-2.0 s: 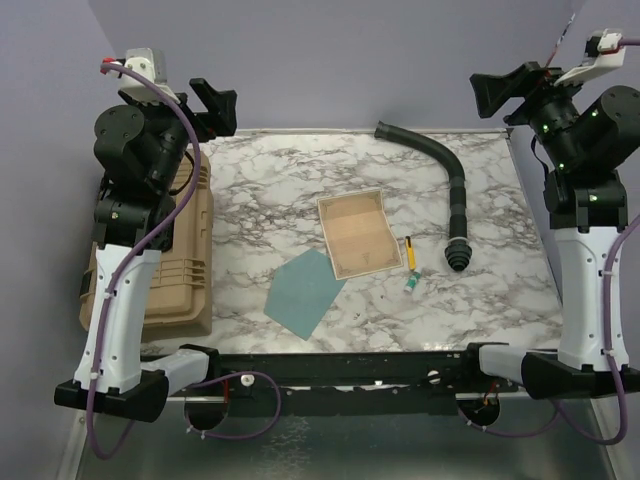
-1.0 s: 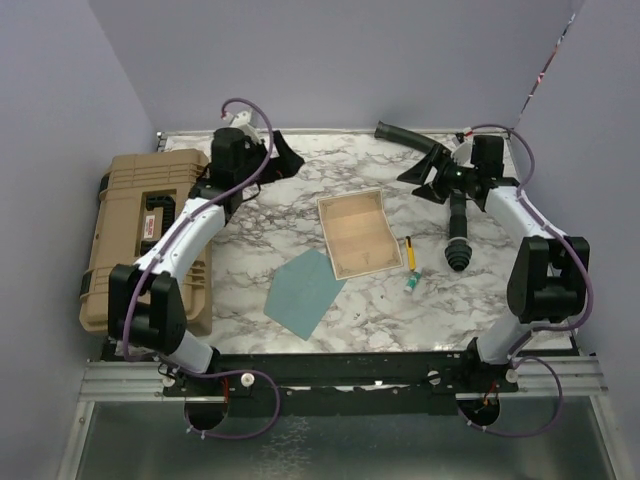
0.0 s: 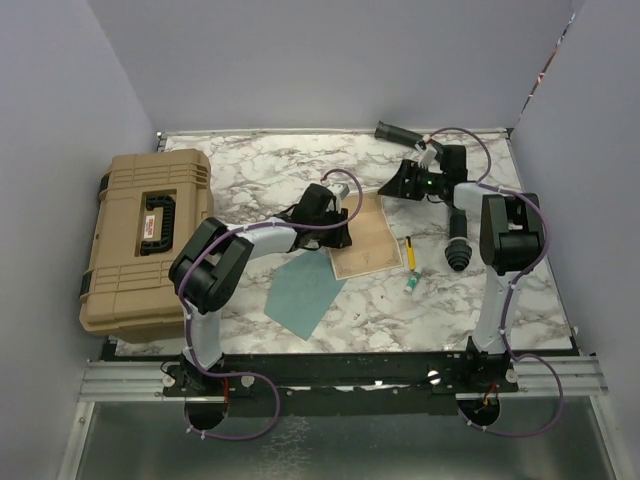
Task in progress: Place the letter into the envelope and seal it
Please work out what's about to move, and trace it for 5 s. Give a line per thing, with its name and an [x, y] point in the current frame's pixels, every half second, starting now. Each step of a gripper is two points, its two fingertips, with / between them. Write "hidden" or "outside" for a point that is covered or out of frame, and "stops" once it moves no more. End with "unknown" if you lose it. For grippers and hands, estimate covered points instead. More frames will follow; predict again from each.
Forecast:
tan paper letter: [359, 234] [359, 234] [359, 234] [356, 213] [366, 155] [371, 129] [371, 120] [374, 132] [370, 143] [364, 141] [346, 159]
robot's left gripper: [345, 241]/[352, 243] [343, 243]/[346, 244] [343, 243]/[345, 243] [325, 213]/[353, 216] [293, 158]/[320, 154] [319, 146]/[337, 144] [327, 138]/[333, 135] [330, 141]/[330, 141] [330, 139]/[330, 139] [326, 134]/[326, 134] [327, 122]/[327, 122]
robot's right gripper: [379, 192]/[391, 194] [372, 200]/[381, 201] [374, 202]/[374, 202] [379, 180]/[379, 180] [396, 133]/[396, 133] [417, 95]/[417, 95] [417, 92]/[417, 92] [419, 91]/[419, 91] [412, 106]/[412, 106] [412, 125]/[412, 125] [415, 162]/[416, 123]

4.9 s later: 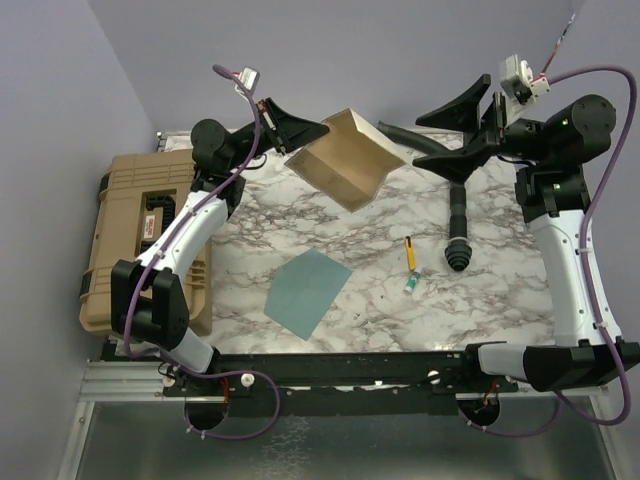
tan paper letter: [347, 159] [340, 157] [342, 183] [341, 187] [342, 184] [346, 167] [346, 144] [343, 140] [339, 140] stops
robot's left gripper: [326, 125]/[326, 125] [326, 117]/[326, 117] [337, 142]/[337, 142] [336, 146]/[336, 146] [335, 147]/[335, 147] [279, 127]/[296, 137] [300, 139]/[319, 135] [320, 131]/[330, 121] [325, 129]/[330, 121] stops
robot's right gripper: [415, 159]/[417, 121] [407, 134]/[416, 111] [370, 168]/[368, 151] [368, 185]/[362, 170] [359, 182]/[359, 181] [358, 169]/[358, 169] [357, 140]/[357, 140] [350, 138]/[350, 138] [346, 139]/[346, 139] stops

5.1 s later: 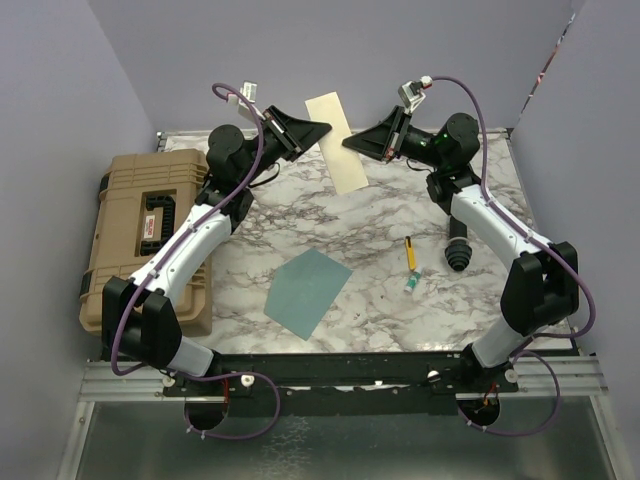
tan paper letter: [336, 143] [337, 146] [338, 149] [336, 149] [335, 149] [337, 153] [340, 157] [362, 204] [373, 222] [374, 240] [380, 237]
teal envelope: [305, 292] [305, 292] [305, 292] [305, 292] [305, 292] [305, 292] [305, 292] [305, 292] [305, 292] [305, 292] [319, 278]
robot's left gripper: [328, 126]/[329, 124] [330, 127]/[330, 127] [333, 132]/[333, 132] [329, 123]/[332, 122] [327, 120]/[327, 120] [327, 121]/[327, 121] [319, 126]/[328, 125] [279, 200]/[309, 192] [287, 284]/[321, 283] [277, 330]/[311, 327] [277, 301]/[310, 300]
robot's right gripper: [343, 142]/[343, 142] [345, 146]/[347, 151] [347, 151]/[352, 151] [340, 169]/[340, 169] [341, 173]/[340, 172] [343, 152]/[339, 149] [335, 149]/[335, 149] [361, 202]/[361, 202] [372, 219]/[372, 220] [372, 237]/[373, 237] [375, 225]/[375, 225]

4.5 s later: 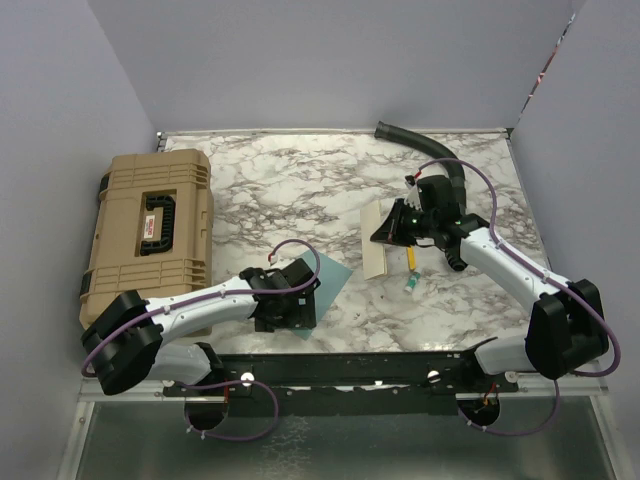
tan paper letter: [374, 240] [380, 237] [387, 234] [397, 237] [397, 245] [390, 260] [395, 242] [389, 225] [377, 226] [364, 226] [363, 217]
teal envelope: [305, 292] [319, 278] [332, 265] [335, 262] [338, 260] [349, 251] [341, 241] [340, 242] [338, 249] [335, 256] [337, 257]
robot's left gripper: [277, 330]/[311, 327] [277, 300]/[310, 299] [298, 241]/[327, 241] [284, 266]/[305, 266] [295, 290]/[307, 291] [316, 251]/[324, 251] [299, 231]/[307, 230] [300, 234]/[317, 232] [305, 239]/[325, 237] [307, 246]/[323, 241] [297, 255]/[318, 248]
robot's right gripper: [372, 237]/[373, 237] [375, 225]/[375, 225] [385, 231]/[385, 231] [395, 236]/[395, 236] [392, 240]/[392, 240] [388, 263]/[388, 263] [395, 239]/[395, 239] [387, 210]/[387, 210] [370, 203]/[370, 203] [361, 224]/[361, 224] [359, 215]/[359, 215]

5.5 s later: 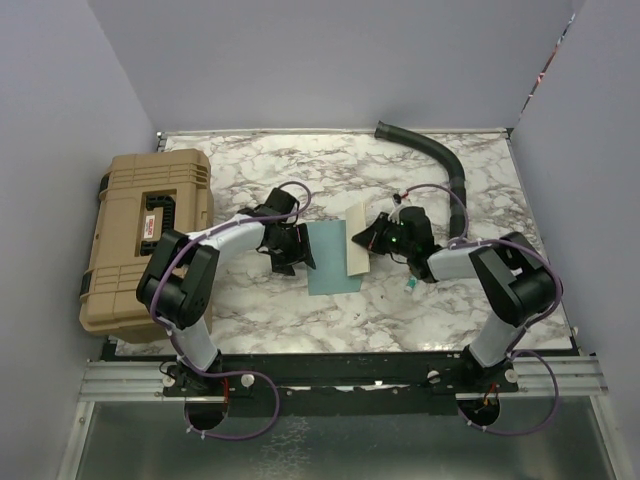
tan paper letter: [357, 239] [354, 245] [351, 248] [350, 250] [355, 252] stops
robot's left gripper: [297, 273]/[315, 267] [305, 282]/[319, 276] [309, 277]/[319, 272] [311, 275]/[319, 270] [312, 271]/[319, 266] [313, 269]/[320, 264] [311, 255]/[318, 251] [315, 236]/[322, 234] [324, 233]/[326, 232] [323, 232]/[323, 232] [322, 231]/[327, 228]
robot's right gripper: [353, 237]/[353, 237] [352, 242]/[352, 242] [348, 246]/[348, 246] [347, 248]/[348, 248] [353, 250]/[353, 250] [357, 254]/[358, 254] [354, 252]/[354, 252] stops

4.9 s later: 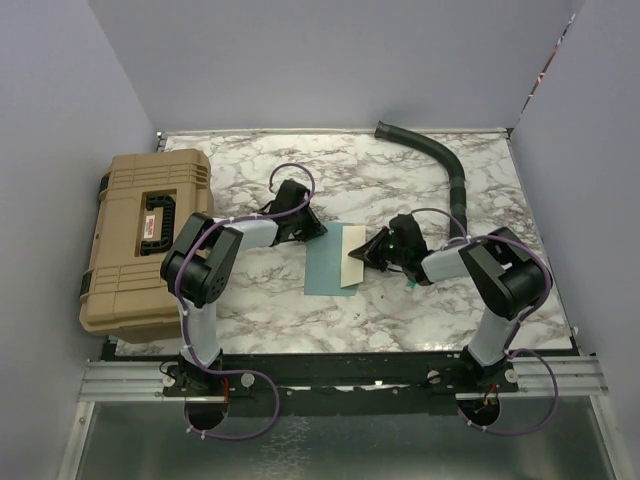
robot's left gripper: [322, 231]/[325, 229] [305, 241]/[327, 230] [306, 271]/[319, 263] [316, 275]/[326, 268] [316, 275]/[327, 268] [317, 273]/[325, 268] [313, 245]/[320, 242] stops
robot's right gripper: [351, 255]/[352, 255] [362, 255]/[362, 255] [364, 251]/[364, 251] [358, 250]/[358, 250] [351, 253]/[351, 253] [348, 255]/[348, 255] [347, 258]/[347, 258] [341, 258]/[341, 258] [339, 251]/[345, 257] [349, 247]/[350, 248] [347, 249]/[347, 249]

